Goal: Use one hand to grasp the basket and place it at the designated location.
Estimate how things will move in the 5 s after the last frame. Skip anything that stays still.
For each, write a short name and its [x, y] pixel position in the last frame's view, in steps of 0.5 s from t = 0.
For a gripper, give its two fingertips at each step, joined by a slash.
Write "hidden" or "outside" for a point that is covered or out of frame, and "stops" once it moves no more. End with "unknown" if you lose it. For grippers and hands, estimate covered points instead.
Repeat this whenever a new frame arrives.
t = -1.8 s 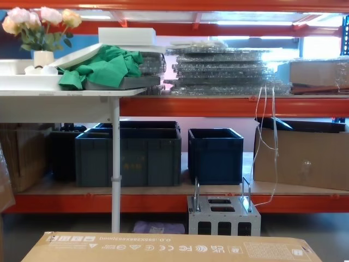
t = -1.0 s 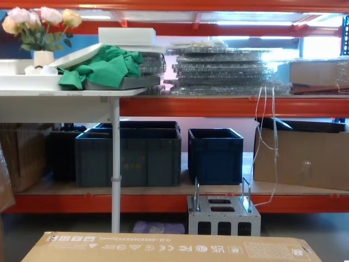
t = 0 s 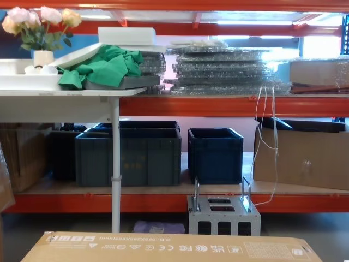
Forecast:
clear plastic basket with brown handle: hidden hidden hidden hidden hidden hidden [341, 109] [344, 132] [342, 175] [325, 191] [315, 195]

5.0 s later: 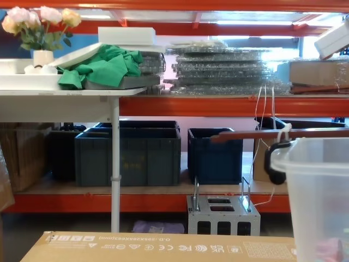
clear plastic basket with brown handle: [315, 195] [304, 198] [296, 204] [281, 210] [266, 217] [251, 225] [239, 237] [235, 248] [237, 253] [239, 253] [241, 253]
black robot gripper: outside outside outside outside outside [334, 242]/[341, 244] [325, 261]/[333, 261] [322, 261]/[330, 261] [320, 261]/[331, 261] [321, 261]/[338, 261] [322, 261]/[344, 261]

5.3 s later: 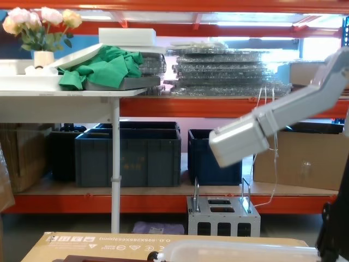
black robot gripper: [323, 261]/[348, 261] [307, 243]/[341, 261] [304, 193]/[329, 233] [299, 174]/[325, 210] [292, 177]/[316, 215] [282, 211]/[304, 253] [286, 244]/[311, 261] [291, 260]/[317, 261] [292, 261]/[318, 261] [292, 261]/[316, 261] [294, 261]/[313, 261]

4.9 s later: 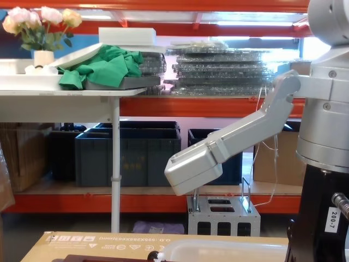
clear plastic basket with brown handle: [243, 253] [242, 249] [241, 246] [240, 242] [252, 229] [270, 216] [293, 202] [316, 188] hidden hidden hidden
black robot gripper: [293, 261]/[314, 261] [297, 261]/[313, 261] [301, 261]/[313, 261] [305, 261]/[312, 261] [315, 249]/[321, 251] outside outside outside outside outside outside

